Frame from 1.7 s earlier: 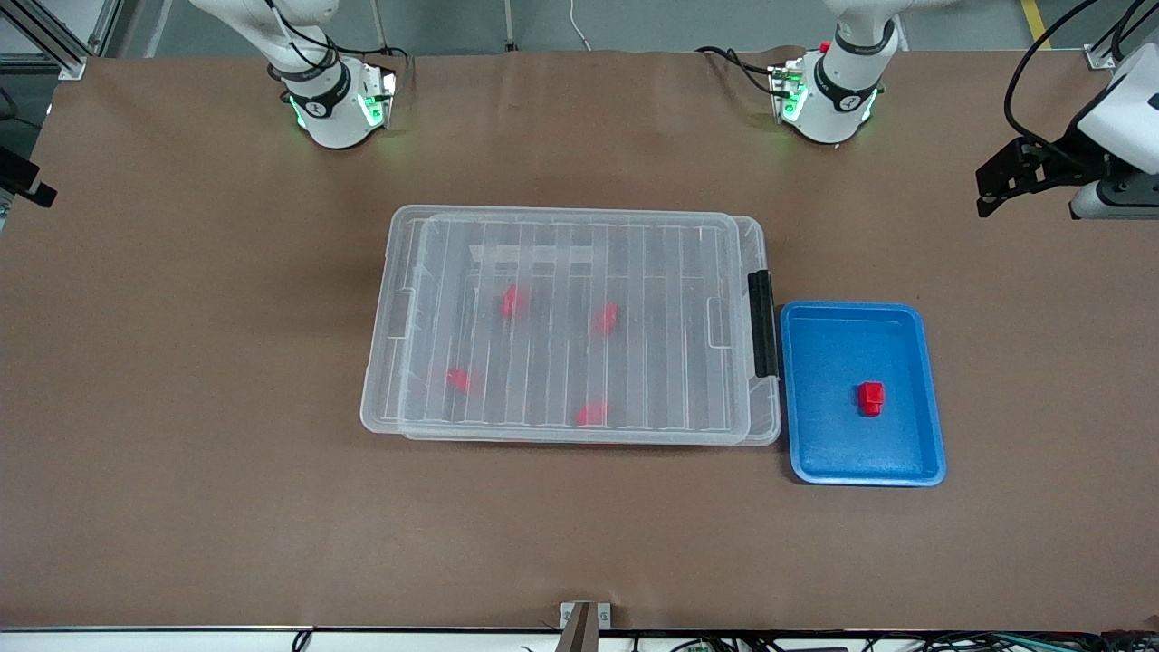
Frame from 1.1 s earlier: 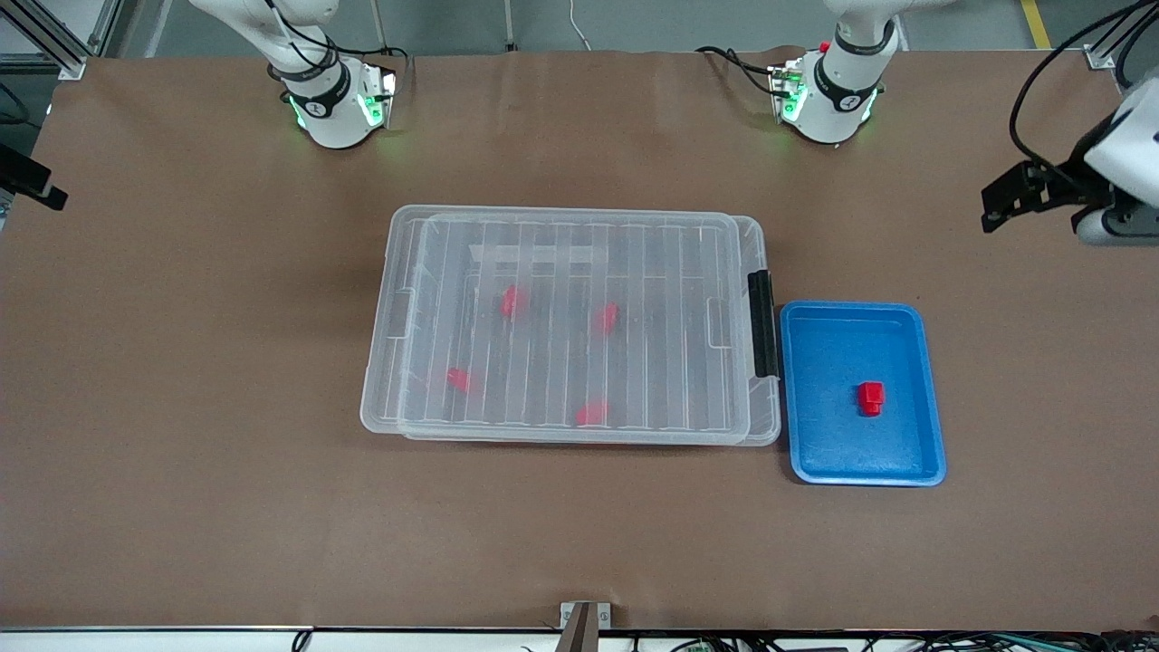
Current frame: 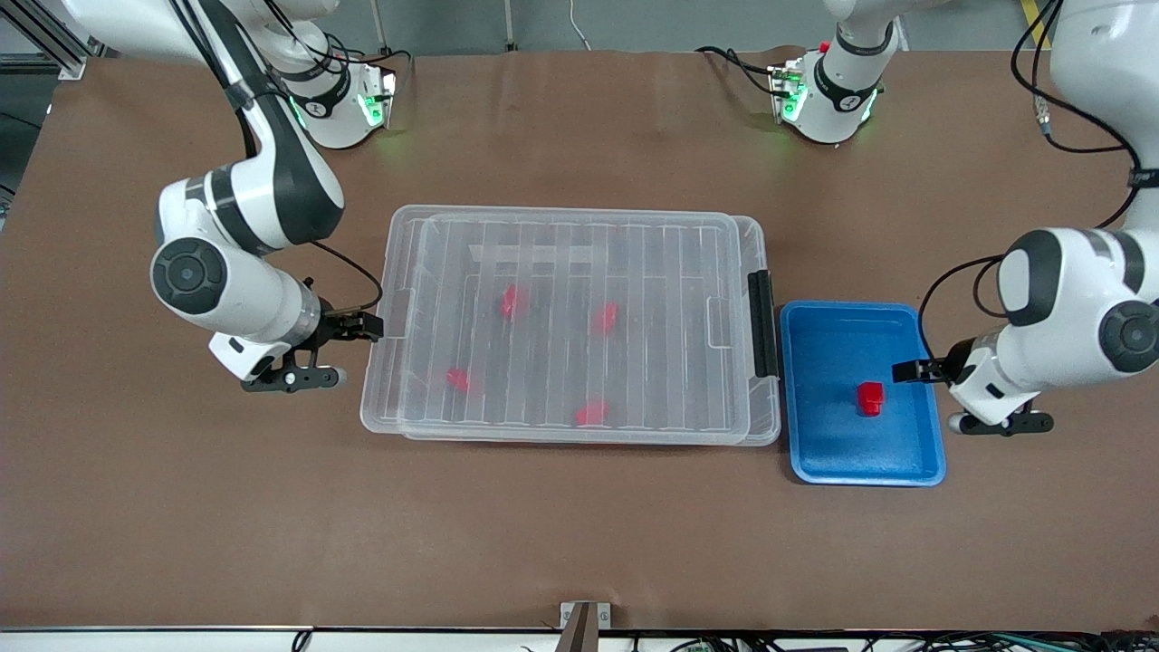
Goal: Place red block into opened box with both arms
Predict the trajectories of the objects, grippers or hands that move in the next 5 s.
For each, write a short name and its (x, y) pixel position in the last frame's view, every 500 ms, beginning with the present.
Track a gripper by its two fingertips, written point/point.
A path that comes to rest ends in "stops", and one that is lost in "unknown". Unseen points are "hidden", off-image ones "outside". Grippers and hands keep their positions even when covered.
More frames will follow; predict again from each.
clear plastic lid: (560, 322) (560, 322) (556, 322) (537, 323) (518, 324) (482, 323) (446, 322) (431, 322) stops
red block: (871, 398) (871, 398) (872, 398) (875, 395) (879, 392) (796, 356) (706, 331) hidden hidden hidden (672, 330)
robot's left gripper: (898, 376)/(950, 374) (860, 395)/(899, 393) (861, 394)/(879, 394) (863, 397)/(880, 396) (879, 390)/(899, 391) (791, 347)/(812, 348) (690, 323)/(710, 326) (674, 321)/(692, 323) (662, 321)/(679, 323) (653, 330)/(691, 335) (686, 324)/(744, 324)
robot's right gripper: (317, 339)/(373, 335) (324, 344)/(379, 339) (329, 344)/(383, 337) (331, 342)/(385, 335) (296, 347)/(351, 340) (257, 346)/(312, 338) (210, 346)/(264, 336) (198, 344)/(253, 335) (147, 329)/(210, 324) (10, 243)/(81, 253) outside/(67, 238)

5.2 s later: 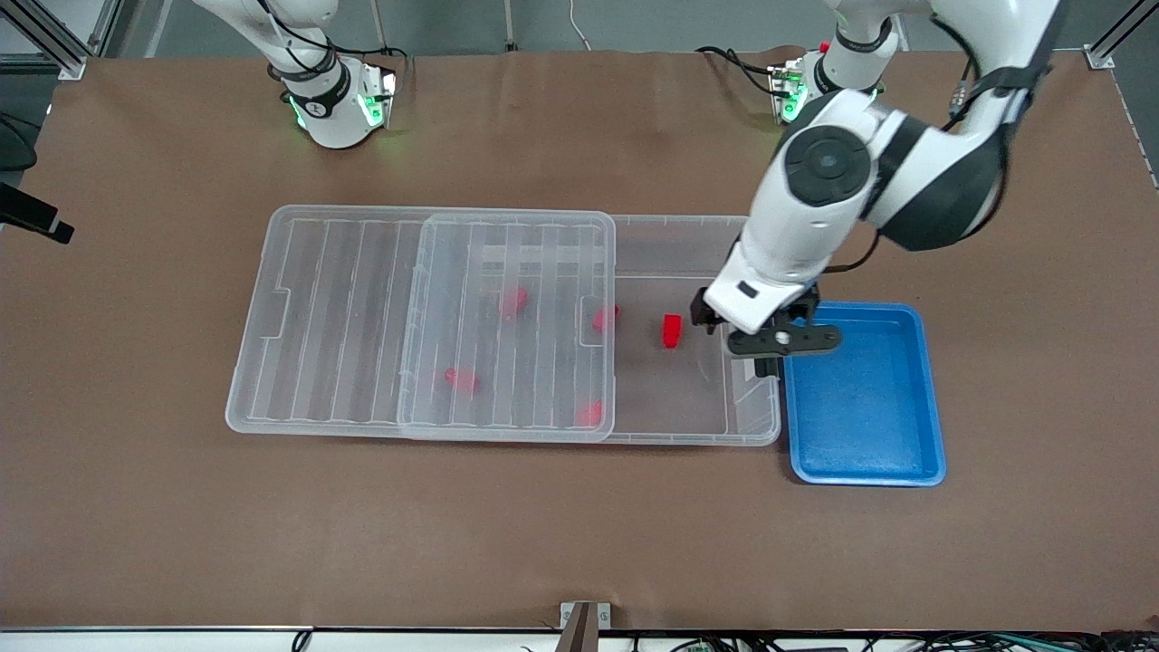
clear plastic lid: (431, 322) (431, 322) (431, 322) (431, 322) (436, 322) (453, 322) (487, 324) (517, 324) (536, 324) (546, 324) (553, 325)
robot's left gripper: (712, 328)/(774, 324) (848, 345)/(919, 333) (938, 290)/(1015, 283) (987, 245)/(1070, 241) (998, 216)/(1080, 215) (990, 217)/(1071, 217) (978, 218)/(1055, 217) (967, 217)/(1045, 216) stops
robot's right gripper: outside/(69, 236) (17, 237)/(79, 241) (152, 307)/(159, 306) (220, 314)/(220, 314) (249, 313)/(250, 313) (278, 312)/(279, 312) (309, 312)/(309, 312) (338, 317)/(339, 317) (358, 323)/(358, 323) (365, 325)/(365, 325) (374, 328)/(374, 328)

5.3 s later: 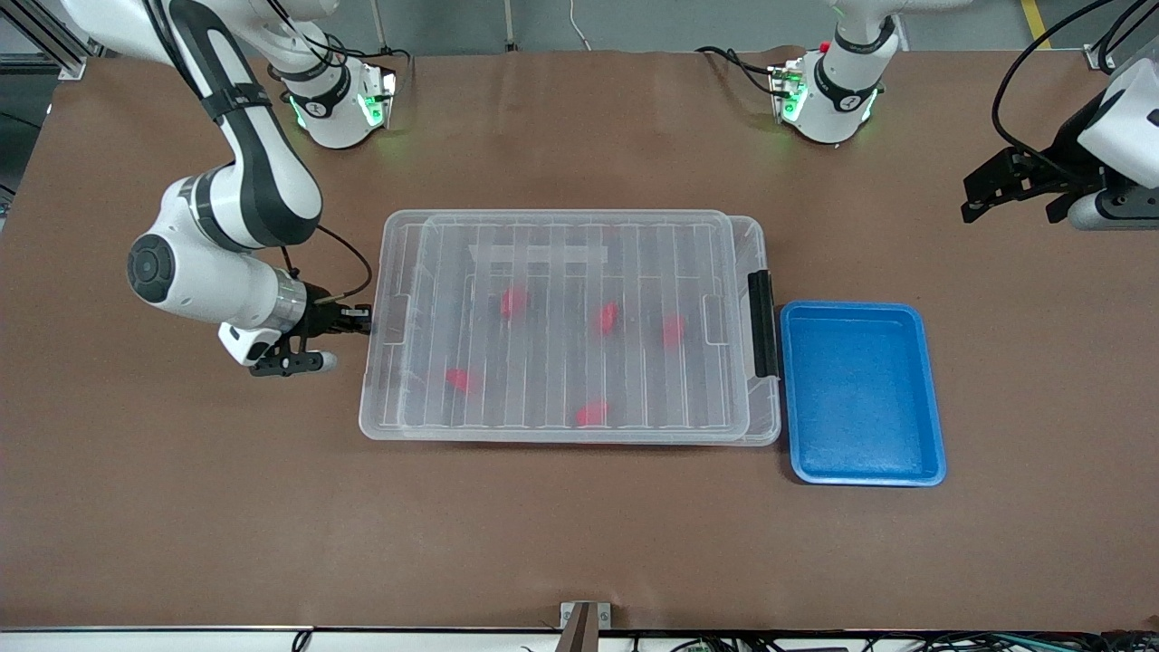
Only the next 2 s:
robot's right gripper: (371, 328)/(372, 328) (233, 319)/(263, 318) (61, 248)/(128, 253) outside/(60, 203) outside/(41, 218)

